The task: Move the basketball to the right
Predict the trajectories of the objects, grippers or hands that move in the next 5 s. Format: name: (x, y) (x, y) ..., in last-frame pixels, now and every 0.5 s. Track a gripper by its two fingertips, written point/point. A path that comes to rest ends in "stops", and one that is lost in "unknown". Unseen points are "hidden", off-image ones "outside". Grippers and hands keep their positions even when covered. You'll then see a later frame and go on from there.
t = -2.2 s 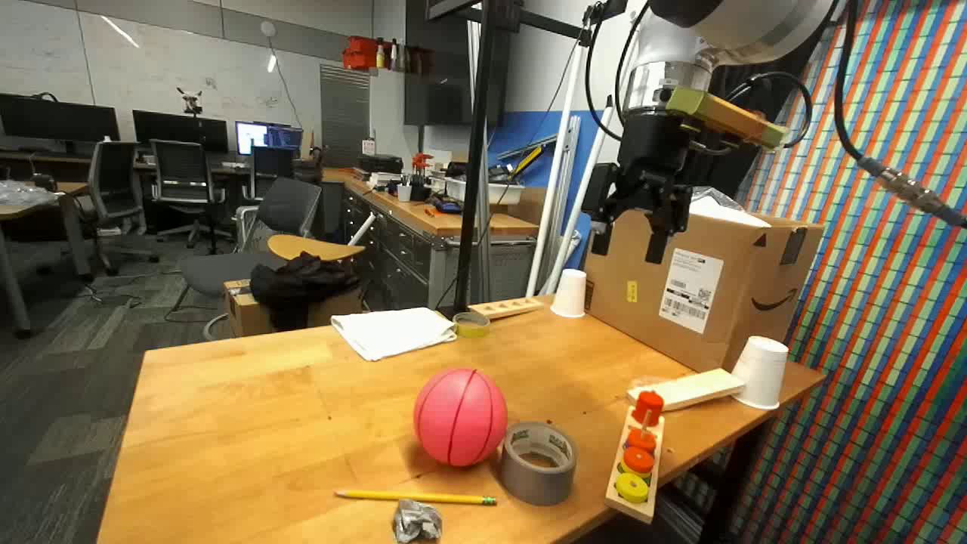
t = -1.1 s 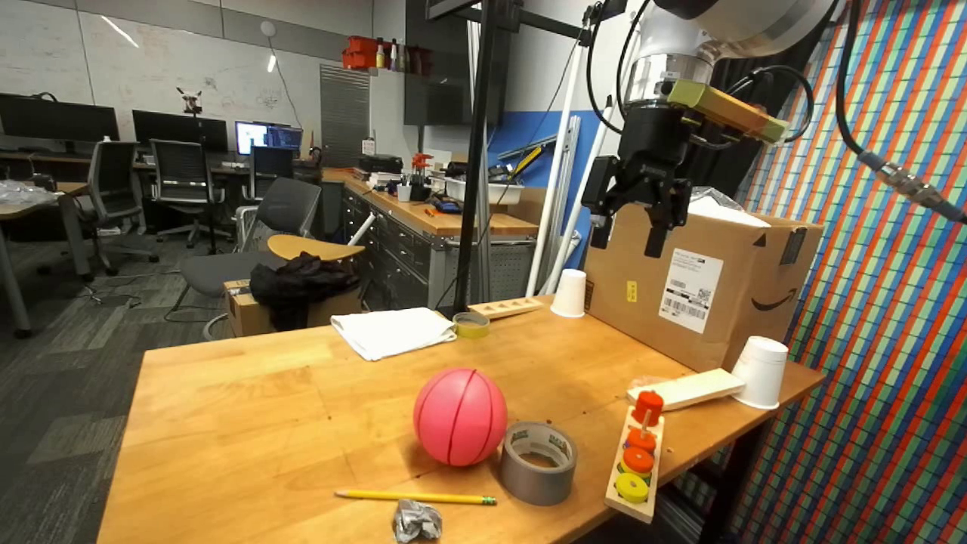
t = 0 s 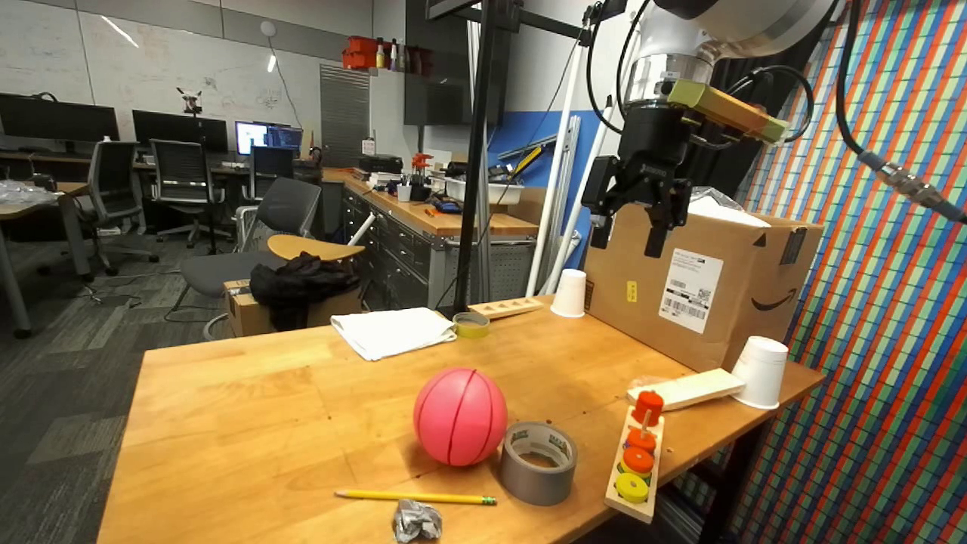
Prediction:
pink basketball: (461, 416) (461, 416) (461, 416) (461, 416) (461, 416) (461, 416) (461, 416) (485, 396) (532, 383) (580, 389) (596, 401)
gripper: (652, 256)/(602, 249) (652, 256)/(602, 250) (594, 250)/(543, 245) (463, 273)/(401, 282) (432, 353)/(381, 374) (438, 392)/(398, 409) (444, 411)/(409, 421) (493, 351)/(467, 356) (580, 254)/(559, 258) (556, 279)/(536, 289) (600, 333)/(588, 359)

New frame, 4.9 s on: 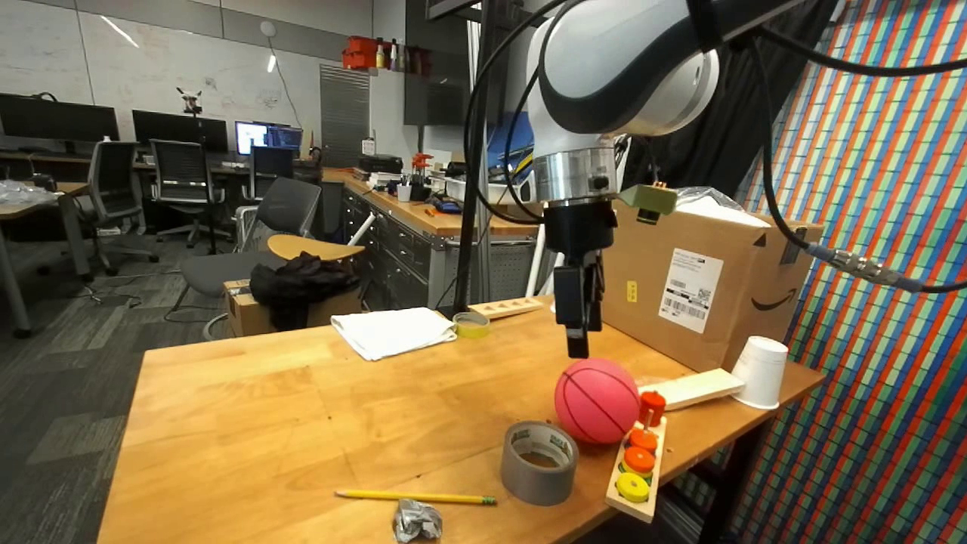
pink basketball: (597, 400) (594, 405) (599, 401) (603, 392) (603, 377) (604, 369) (599, 382) (595, 393) (595, 397) (595, 402) (605, 397)
gripper: (594, 330)/(581, 355) (629, 366)/(624, 391) (620, 391)/(625, 407) (618, 407)/(620, 417) (609, 380)/(607, 395) (619, 282)/(609, 295) (629, 306)/(612, 328) (636, 324)/(632, 345) (653, 375)/(671, 383) (667, 414)/(692, 412) (640, 426)/(667, 425)

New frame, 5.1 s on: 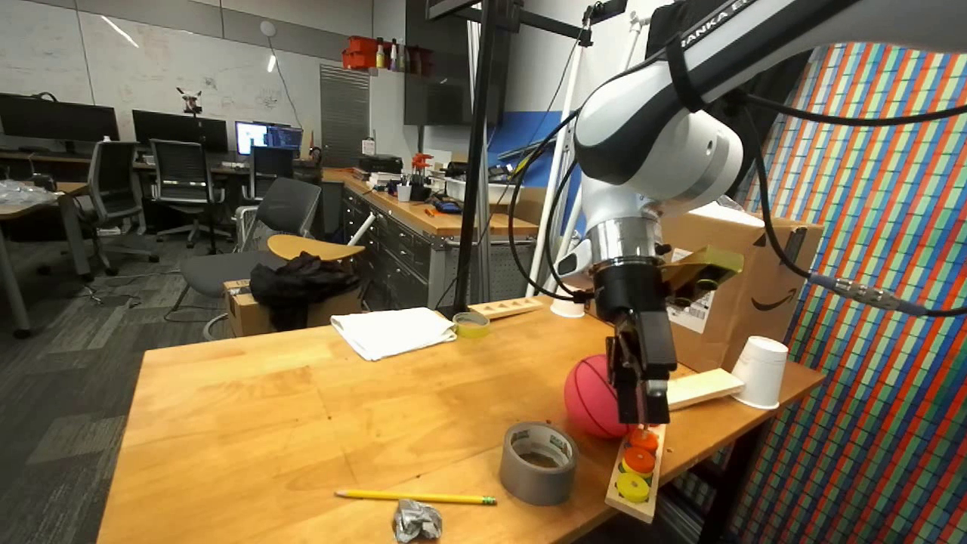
pink basketball: (606, 396) (606, 396) (602, 387) (597, 376) (602, 388) (601, 401) (593, 406) (591, 406) (594, 403) (599, 391) (606, 374)
gripper: (634, 424)/(661, 424) (614, 422)/(641, 430) (614, 406)/(640, 424) (604, 318)/(615, 337) (621, 283)/(617, 306) (646, 314)/(653, 331) (643, 356)/(652, 378) (635, 411)/(642, 440) (583, 455)/(589, 504) (573, 482)/(575, 532) (597, 399)/(595, 430)

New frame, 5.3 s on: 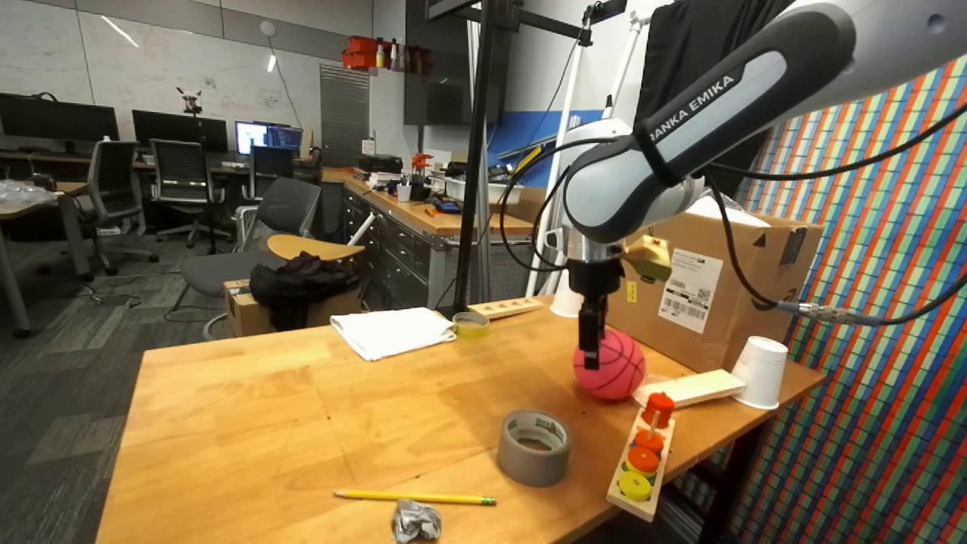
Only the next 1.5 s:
pink basketball: (609, 364) (601, 344) (592, 323) (585, 304)
gripper: (599, 340)/(594, 367) (605, 270)/(596, 293) (571, 278)/(556, 290) (550, 284)/(534, 293)

